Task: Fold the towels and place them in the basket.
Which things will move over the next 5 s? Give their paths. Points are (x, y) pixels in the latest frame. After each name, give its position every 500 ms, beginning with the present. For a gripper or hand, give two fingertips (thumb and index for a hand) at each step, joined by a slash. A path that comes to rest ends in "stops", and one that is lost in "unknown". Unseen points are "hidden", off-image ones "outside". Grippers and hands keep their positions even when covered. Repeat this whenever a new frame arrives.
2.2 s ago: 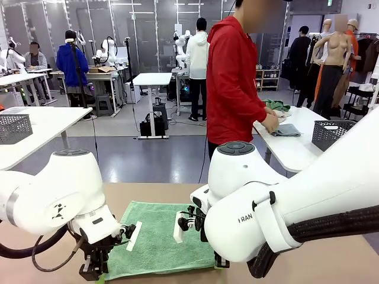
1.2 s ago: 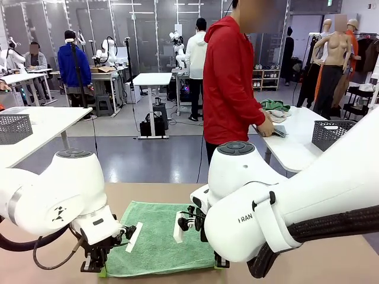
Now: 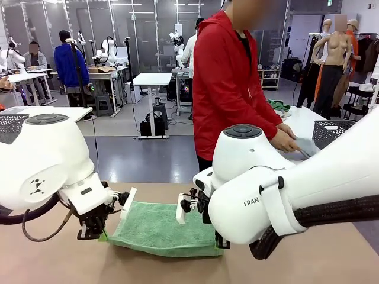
light green towel: (166, 230) (168, 226) (170, 222) (172, 220) stops
hand on the left: (295, 144)/(300, 150) outside outside (273, 119)/(272, 124) outside (264, 115)/(264, 120) outside (272, 115)/(274, 119) outside outside (279, 113)/(277, 119)
hand on the right: (288, 133)/(296, 138) outside outside outside (272, 111)/(278, 111) outside outside (258, 105)/(262, 107) (265, 105)/(268, 106) (275, 105)/(279, 105) (266, 102)/(269, 103)
robot's left gripper: (103, 241)/(104, 240) (113, 214)/(113, 213) (126, 206)/(126, 205) (130, 202)/(130, 201) (129, 204)/(130, 200) (124, 205)/(128, 191) (101, 201)/(111, 185) (94, 204)/(106, 187) (98, 192)/(109, 174) (85, 190)/(98, 173) (86, 189)/(98, 172)
robot's right gripper: (218, 248)/(218, 250) (222, 221)/(222, 223) (220, 213)/(221, 215) (222, 209)/(222, 211) (220, 205)/(220, 210) (220, 194)/(221, 210) (229, 189)/(222, 204) (252, 196)/(230, 199) (250, 194)/(229, 201) (241, 204)/(215, 200) (236, 212)/(210, 206)

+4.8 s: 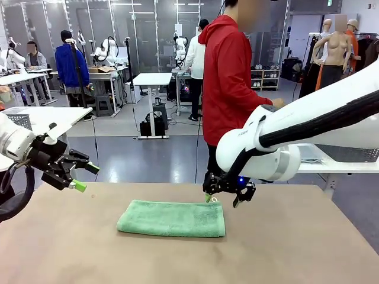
light green towel: (172, 219) (172, 219) (172, 219) (172, 219) (173, 220) (182, 220) (183, 220) (184, 219) (176, 218) (172, 218) (169, 219)
beige towel: hidden hidden hidden (301, 96) (271, 119) (268, 127) hidden hidden hidden hidden hidden
hand on the left: outside (273, 116)/(272, 121) (269, 119)/(268, 124) (308, 86)/(309, 91) (288, 106)/(290, 111) (271, 121)/(269, 127) outside outside outside outside outside
hand on the right: (281, 105)/(285, 105) (258, 102)/(261, 105) (257, 104)/(260, 106) (284, 79)/(288, 80) (268, 95)/(273, 97) (259, 129)/(261, 134) outside outside outside outside outside
robot's right gripper: (234, 207)/(208, 201) (235, 218)/(209, 213) (230, 223)/(205, 219) (224, 224)/(211, 222) (222, 224)/(217, 223) (230, 223)/(229, 223) (243, 211)/(241, 212) (200, 197)/(199, 198) (175, 203)/(174, 203) (159, 208)/(158, 209) (157, 207)/(156, 207)

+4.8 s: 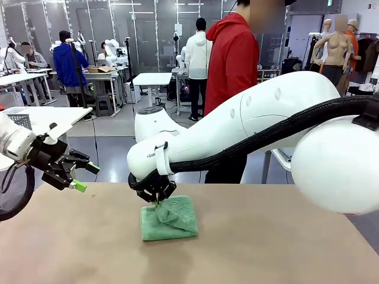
hand on the left: outside outside outside outside outside (287, 124)/(292, 128) (282, 126)/(284, 130) outside outside outside outside
robot's right gripper: (158, 208)/(157, 208) (156, 209)/(151, 210) (155, 207)/(139, 210) (182, 191)/(159, 192) (210, 190)/(186, 188) (209, 190)/(185, 188) (209, 190)/(185, 188) (207, 199)/(185, 197) (204, 210)/(182, 207) (199, 215)/(178, 211) (193, 219)/(179, 216)

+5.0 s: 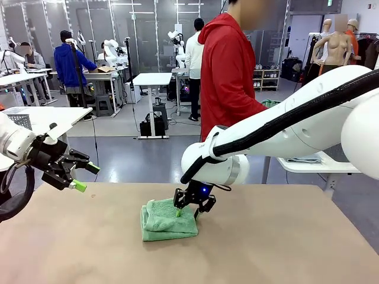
light green towel: (168, 220) (168, 220) (169, 220) (177, 219) (220, 214) (263, 210) (283, 208) stops
light blue towel: (268, 106) (268, 106) (268, 106) (268, 106) (268, 106) (268, 106) (268, 106) (268, 106) (268, 106) (269, 106) (275, 100)
hand on the left: outside outside outside (298, 157)/(297, 164) (245, 159)/(254, 166) (236, 159)/(246, 164) (246, 164)/(253, 166) (243, 165)/(249, 167) (239, 161)/(245, 163) (234, 147)/(241, 150) (229, 144)/(236, 148)
hand on the right: outside outside outside (310, 155)/(314, 160) outside outside outside outside outside (259, 101)/(264, 100) (268, 93)/(273, 92)
robot's right gripper: (193, 219)/(179, 216) (186, 219)/(182, 218) (185, 216)/(183, 216) (185, 216)/(183, 216) (224, 209)/(223, 209) (283, 210)/(281, 210) (303, 205)/(298, 204) (311, 201)/(296, 197) (315, 188)/(293, 185) (330, 147)/(294, 146) (349, 140)/(307, 140)

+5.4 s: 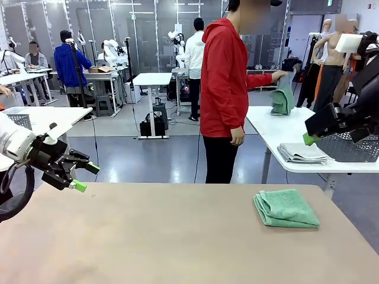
light blue towel: (285, 89) (283, 76) (243, 121) (189, 147) (169, 154) (183, 163) (177, 195) (171, 228) (170, 234) stops
darker green towel: (281, 103) (293, 115) stops
hand on the left: (231, 143)/(238, 146) (249, 125)/(250, 131) (249, 88)/(254, 92) (188, 113)/(189, 120) (156, 120)/(155, 125) (129, 112)/(125, 121) (133, 150)/(129, 158) (138, 188)/(133, 196) (142, 193)/(137, 200) (146, 188)/(140, 195) (149, 184)/(143, 190)
hand on the right: (283, 74)/(287, 73) (282, 62)/(286, 60) (244, 99)/(249, 97) (195, 115)/(196, 121) (202, 147)/(200, 152) (229, 120)/(232, 128) (220, 159)/(224, 166) (211, 198)/(216, 204) (214, 190)/(219, 196) (220, 170)/(224, 177) (226, 151)/(230, 159)

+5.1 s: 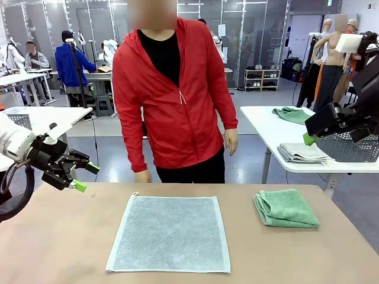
darker green towel: (293, 115) (293, 115) (293, 115) (293, 115) hidden hidden hidden hidden (265, 114) (267, 110) (269, 106)
hand on the left: (150, 183)/(144, 189) (188, 170)/(182, 176) (226, 156)/(221, 162) (248, 151)/(243, 158) outside outside (277, 106)/(275, 112) (275, 97)/(275, 103) (274, 86)/(275, 91) (276, 86)/(278, 91) (280, 92)/(282, 96)
hand on the right: (227, 147)/(231, 155) (242, 135)/(246, 140) (257, 123)/(262, 125) outside outside outside (268, 96)/(272, 96) (267, 89)/(272, 90) (265, 81)/(270, 81) (266, 78)/(272, 78) (269, 75)/(274, 76)
robot's left gripper: (86, 189)/(98, 172) (87, 188)/(99, 171) (106, 180)/(112, 163) (119, 212)/(115, 189) (112, 227)/(116, 205) (109, 224)/(119, 203) (109, 233)/(119, 210) (108, 266)/(117, 238) (109, 274)/(119, 247) (112, 276)/(122, 249) (112, 278)/(122, 251)
robot's right gripper: (349, 140)/(307, 140) (345, 140)/(304, 141) (271, 128)/(244, 141) (220, 174)/(210, 194) (217, 200)/(219, 224) (217, 204)/(219, 228) (218, 215)/(221, 239) (223, 249)/(226, 277) (227, 253)/(230, 282) stops

